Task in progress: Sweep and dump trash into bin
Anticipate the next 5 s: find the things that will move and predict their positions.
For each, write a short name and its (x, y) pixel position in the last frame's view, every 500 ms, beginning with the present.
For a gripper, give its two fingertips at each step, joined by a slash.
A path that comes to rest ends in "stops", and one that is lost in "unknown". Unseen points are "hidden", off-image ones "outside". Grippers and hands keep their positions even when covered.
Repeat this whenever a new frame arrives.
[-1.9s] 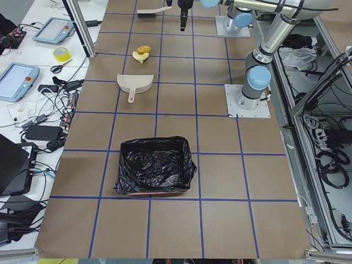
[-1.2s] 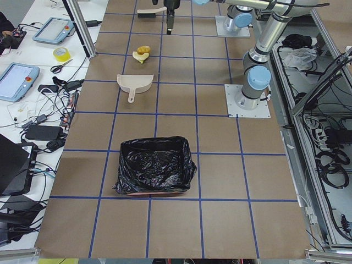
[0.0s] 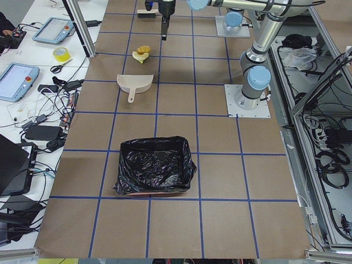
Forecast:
beige hand brush: (151, 12) (151, 12) (151, 12) (151, 12) (151, 12) (151, 12) (151, 12) (150, 11) (148, 14) (146, 18) (145, 25)
robot's left gripper: (163, 41)/(165, 30) (152, 63)/(160, 53) (138, 81)/(153, 76) (128, 86)/(144, 85) (120, 90)/(136, 90) (118, 95)/(133, 95) (121, 96)/(136, 96) (123, 97)/(135, 97) (127, 97)/(133, 97) (127, 96)/(132, 95) (127, 94)/(132, 93)
robot's right gripper: outside (164, 1)/outside (163, 6)/outside (163, 12)/(162, 6) (164, 14)/(164, 8) (165, 14)/(164, 8) (165, 14)/(165, 10) (164, 13)/(164, 12) (161, 13)/(161, 12) (159, 19)/(160, 17) (159, 29)/(159, 27)

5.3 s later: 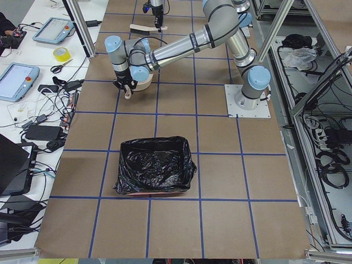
beige hand brush: (146, 29) (146, 35) (146, 42) (147, 48) (144, 57) (142, 66) (143, 67) (145, 65) (148, 61) (148, 53) (148, 45)
robot's right gripper: (159, 34)/(160, 32) (165, 45)/(166, 42) (165, 52)/(166, 50) (159, 60)/(160, 58) (156, 67)/(158, 65) (155, 74)/(157, 72) (156, 75)/(157, 73) (158, 74)/(160, 72) (162, 68)/(164, 65) (161, 52)/(162, 49) (162, 45)/(163, 42)

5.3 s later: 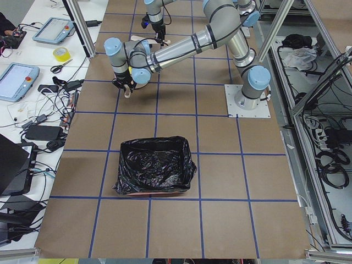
beige hand brush: (148, 41) (148, 50) (147, 59) (145, 66) (144, 74) (148, 78) (151, 77) (152, 73) (154, 70) (153, 67) (152, 65)
robot's right gripper: (162, 47)/(164, 45) (161, 59)/(163, 57) (161, 68)/(162, 65) (157, 77)/(159, 75) (156, 81)/(158, 79) (161, 85)/(163, 83) (165, 85)/(166, 83) (165, 80)/(167, 78) (167, 77)/(169, 76) (166, 75)/(168, 74) (164, 73)/(167, 72)

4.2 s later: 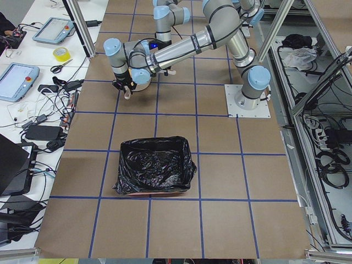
beige dustpan: (134, 82) (134, 82) (134, 82) (134, 82) (134, 82) (134, 82) (134, 82) (133, 82) (132, 83) (127, 87) (122, 90)
beige hand brush: (154, 69) (153, 67) (152, 66) (152, 66) (150, 67) (148, 69) (150, 66) (154, 61) (156, 53) (151, 34) (146, 15)
robot's left gripper: (126, 94)/(132, 94) (126, 94)/(132, 93) (127, 94)/(132, 93) (127, 94)/(132, 93) (127, 93)/(132, 93) (127, 93)/(132, 93) (127, 93)/(132, 93) (127, 94)/(132, 93) (125, 97)/(131, 96) (123, 101)/(129, 100) (118, 107)/(124, 105)
robot's right gripper: (167, 77)/(169, 75) (165, 74)/(168, 73) (164, 73)/(167, 72) (163, 73)/(166, 72) (163, 75)/(166, 74) (160, 78)/(162, 77) (161, 74)/(164, 73) (164, 71)/(167, 70) (168, 61)/(170, 59) (165, 35)/(166, 33) (161, 18)/(161, 15)

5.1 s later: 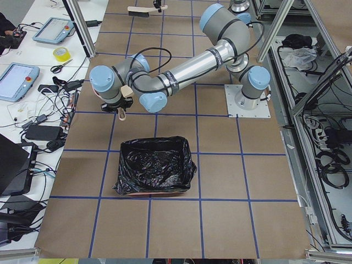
beige dustpan: (121, 91) (124, 120) (137, 144) (154, 162) (164, 169) (167, 172) (165, 174) (162, 174) (162, 169) (151, 143) (142, 119)
orange-yellow bread roll: hidden (109, 123) (120, 136) (137, 153) (145, 161) (151, 162) (155, 159) (159, 157) (170, 155) (170, 157) (169, 158)
pale curved peel: hidden (118, 134) (129, 147) (144, 163) hidden hidden hidden (153, 158) (155, 152) stops
yellow-green sponge: hidden hidden hidden (151, 154) (165, 160) (169, 162) (166, 159) (163, 159) (174, 180) stops
robot's left gripper: (118, 111)/(125, 110) (127, 141)/(134, 139) (145, 169)/(152, 166) (161, 192)/(169, 190) (169, 198)/(178, 197) (161, 197)/(170, 196) (152, 193)/(161, 192) (143, 189)/(152, 189) (142, 179)/(152, 180) (140, 167)/(149, 168) (131, 127)/(139, 127)
robot's right gripper: (160, 14)/(160, 12) (157, 9)/(158, 7) (157, 13)/(158, 11) (160, 13)/(160, 12) (161, 14)/(161, 12) (161, 14)/(162, 12) (159, 11)/(160, 5) outside outside outside outside

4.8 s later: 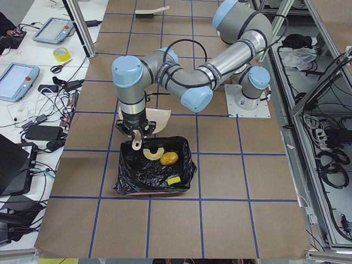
beige dustpan: (143, 124) (141, 109) (139, 93) (138, 78) (138, 79) (138, 82) stops
robot's left gripper: (134, 140)/(143, 140) (125, 104)/(132, 103) (130, 92)/(135, 92) (133, 89)/(138, 88) (131, 92)/(136, 92) (132, 96)/(137, 96) (128, 94)/(137, 93) (124, 75)/(140, 73) (133, 55)/(150, 49) (146, 50)/(157, 40) (158, 47)/(164, 36)

